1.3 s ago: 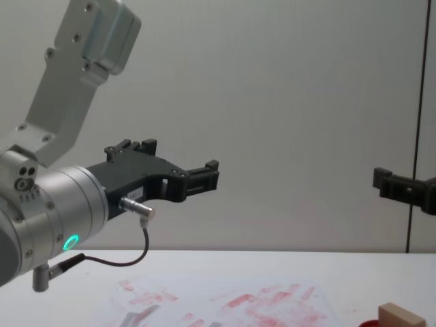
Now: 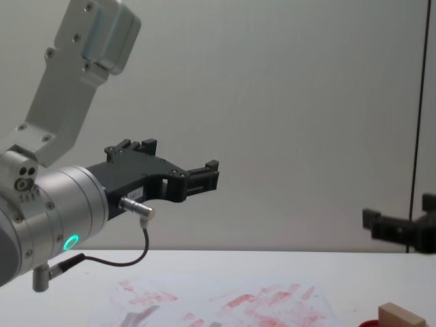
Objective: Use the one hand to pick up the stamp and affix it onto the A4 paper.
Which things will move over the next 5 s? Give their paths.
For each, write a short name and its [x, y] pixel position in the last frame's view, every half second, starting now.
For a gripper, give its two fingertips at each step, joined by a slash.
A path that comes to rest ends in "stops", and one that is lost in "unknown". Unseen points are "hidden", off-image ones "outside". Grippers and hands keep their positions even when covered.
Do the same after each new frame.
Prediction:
wooden block stamp: [402, 326] [402, 326] [402, 326] [402, 326] [399, 321] [381, 312] [344, 305] [321, 308] [319, 324] [318, 326] [323, 317]
right gripper: [369, 218]/[428, 202] [371, 258]/[424, 241] [374, 298]/[421, 279] [381, 324]/[416, 309] [388, 322]/[408, 314] [369, 311]/[390, 304] [333, 305]/[353, 298] [310, 308]/[330, 303] [308, 324]/[327, 323] [307, 326]/[326, 326] [312, 318]/[332, 312]

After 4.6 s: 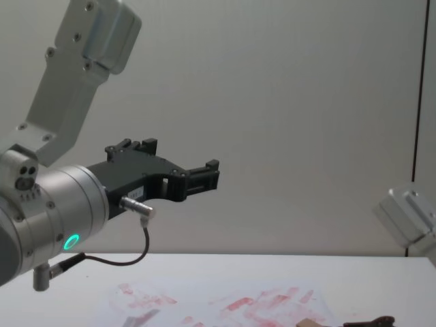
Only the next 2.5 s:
wooden block stamp: [318, 326] [324, 314] [353, 287] [373, 288] [387, 307] [400, 326]
right gripper: [307, 326]/[326, 326] [313, 315]/[333, 308] [342, 288]/[362, 281] [360, 288]/[382, 280] [371, 308]/[397, 296] [381, 326]/[411, 313]

